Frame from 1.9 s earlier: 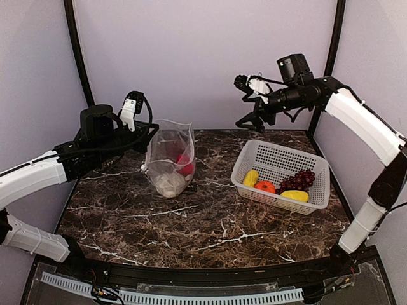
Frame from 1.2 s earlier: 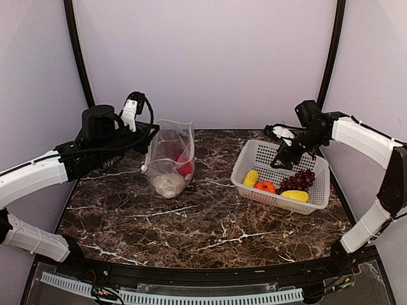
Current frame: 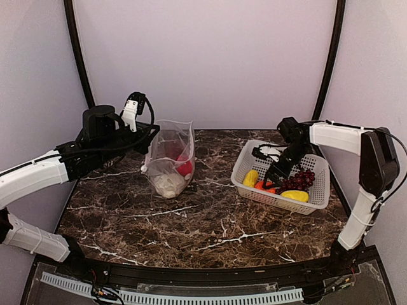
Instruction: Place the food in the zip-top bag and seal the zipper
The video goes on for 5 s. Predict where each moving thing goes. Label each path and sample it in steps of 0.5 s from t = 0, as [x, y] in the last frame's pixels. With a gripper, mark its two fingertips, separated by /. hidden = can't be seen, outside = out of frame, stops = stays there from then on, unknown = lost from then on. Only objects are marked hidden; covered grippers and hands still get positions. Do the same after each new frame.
orange pumpkin: [265, 189] [265, 189] [265, 189] [266, 182] [265, 161] [244, 128] [210, 123] [183, 128] [172, 143] [170, 170] [170, 170]
robot's right gripper: [264, 187]/[272, 173] [260, 193]/[267, 179] [262, 195]/[269, 182] [264, 193]/[270, 182] [264, 167]/[270, 154] [247, 126]/[251, 113] [210, 133]/[210, 117] [184, 138]/[184, 120] [171, 145]/[175, 124] [174, 159]/[177, 129] [196, 170]/[193, 139]

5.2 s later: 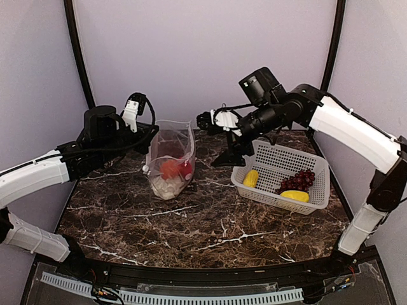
clear zip-top bag: [170, 159] [170, 158] [176, 158] [179, 159] [181, 160] [184, 161] [184, 161] stops
orange pumpkin: [170, 170] [171, 168] [172, 166] [175, 167] [177, 168] [180, 170] [184, 176] stops
bunch of red grapes: [297, 182] [297, 182] [297, 182] [297, 182] [297, 182] [297, 182] [297, 182] [298, 183] [298, 183] [291, 178] [276, 160]
robot's left gripper: [157, 128]/[157, 128] [157, 129]/[158, 129] [169, 127]/[169, 127] [177, 133]/[178, 133] [181, 134]/[182, 134] [185, 137]/[185, 137] [187, 138]/[187, 138] [187, 138]/[187, 138] [187, 138]/[188, 138] [187, 141]/[187, 141] [186, 144]/[186, 144]
robot's right gripper: [213, 165]/[210, 135] [250, 163]/[253, 142] [272, 163]/[279, 147] [271, 174]/[278, 162] [290, 173]/[297, 160] [314, 176]/[320, 167] [311, 183]/[317, 175] [309, 183]/[315, 175] [307, 185]/[312, 179] [298, 174]/[299, 172] [283, 154]/[284, 153]

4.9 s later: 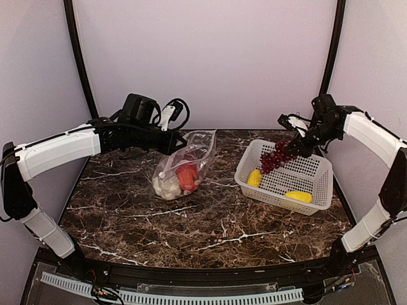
bunch of red grapes: [276, 158] [274, 171] [265, 142] [243, 106] [219, 106] [198, 133] [188, 146] [185, 157] [183, 169] [183, 174] [177, 178]
red fruit: [188, 171] [188, 172] [187, 171] [187, 170] [187, 169] [188, 171] [189, 173] hidden hidden hidden [198, 182]
robot's left gripper: [186, 144]/[186, 144] [186, 145]/[186, 145] [186, 145]/[186, 145] [187, 139]/[187, 139] [186, 135]/[187, 135] [183, 132]/[183, 132] [182, 133]/[183, 133] [182, 133]/[182, 133] [177, 134]/[178, 134] stops
robot's right gripper: [285, 152]/[286, 151] [280, 164]/[281, 163] [276, 136]/[276, 135] [263, 84]/[264, 83] [235, 94]/[235, 93] [208, 125]/[208, 124] [193, 144]/[193, 143] [188, 149]/[188, 148] [195, 159]/[195, 140] [204, 178]/[199, 160] [189, 162]/[189, 162]

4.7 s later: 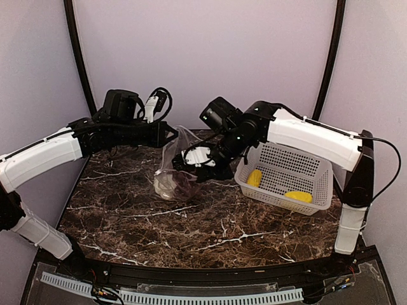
clear zip-top bag: [181, 165] [179, 168] [181, 168] [180, 169] [171, 158] [171, 164] [169, 164] [169, 164] [166, 167] stops
orange pumpkin: [188, 184] [193, 186] [196, 189] [194, 191] [185, 184] [178, 186] [176, 185] stops
bunch of red grapes: [182, 174] [176, 181] [178, 188] [177, 190] [170, 177] [170, 172] [168, 171] [167, 171] [165, 173] stops
red fruit: hidden [199, 182] [203, 184] [201, 185] [199, 175] [191, 179] [188, 179] stops
white cauliflower: [167, 187] [172, 198] [178, 204] [175, 205] [168, 192] [160, 188] [157, 186] stops
robot's left gripper: [177, 134]/[177, 134] [175, 133]/[176, 133] [170, 129]/[171, 129] [174, 131]/[174, 131] [162, 116]/[162, 116] [172, 136]/[172, 136] [169, 136]/[170, 136] [167, 135]/[167, 135] [160, 135]/[160, 136] stops
robot's right gripper: [198, 182]/[197, 178] [188, 150]/[188, 149] [187, 155]/[186, 155] [191, 171]/[187, 152] [241, 127]/[243, 107] [269, 147]/[275, 134] [271, 156]/[273, 143] [264, 167]/[262, 152] [259, 181]/[254, 164] [258, 190]/[252, 173] [267, 190]/[263, 175]

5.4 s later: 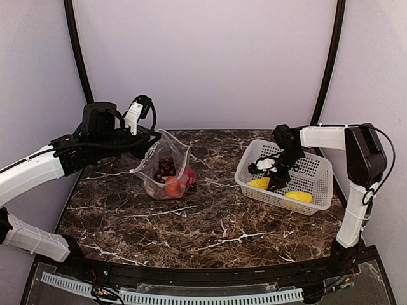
wrinkled yellow squash: [259, 184] [264, 179] [257, 151] [208, 138] [178, 157] [170, 175] [166, 187] [167, 191] [167, 191] [169, 189] [170, 189]
red fruit: [187, 177] [187, 177] [187, 178] [188, 179] [188, 179] [188, 179] [189, 180] [189, 181] hidden [190, 186] [190, 186]
robot's left gripper: [159, 135]/[159, 135] [159, 135]/[159, 135] [160, 136]/[160, 136] [169, 143]/[170, 143] [166, 139]/[166, 139] [163, 138]/[163, 138] [162, 138]/[163, 138] [162, 138]/[163, 138] [162, 138]/[162, 138] [159, 136]/[159, 136] [155, 134]/[155, 135]
robot's right gripper: [269, 191]/[267, 178] [275, 184]/[275, 175] [270, 153]/[270, 144] [215, 146]/[212, 134] [184, 158]/[181, 146] [175, 166]/[171, 154] [166, 168]/[165, 148] [176, 187]/[169, 165] [170, 190]/[169, 188] [165, 174]/[165, 174] [166, 172]/[166, 171]

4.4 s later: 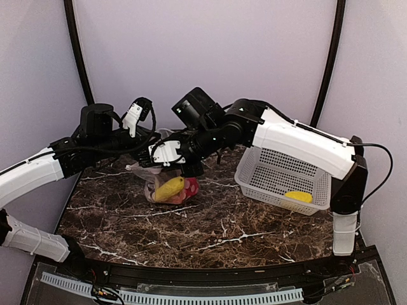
smooth yellow mango: [298, 198] [298, 198] [298, 198] [298, 198] [298, 198] [298, 198] [298, 198] [298, 198] [295, 191] [277, 152] [236, 130]
robot's right gripper: [164, 172]/[164, 171] [167, 175]/[167, 174] [174, 169]/[171, 153] [226, 141]/[225, 123] [274, 163]/[277, 150] [291, 179]/[295, 167] [294, 195]/[297, 182] [296, 205]/[298, 193] [294, 202]/[297, 193] [279, 152]/[281, 144] [227, 136]/[225, 126]

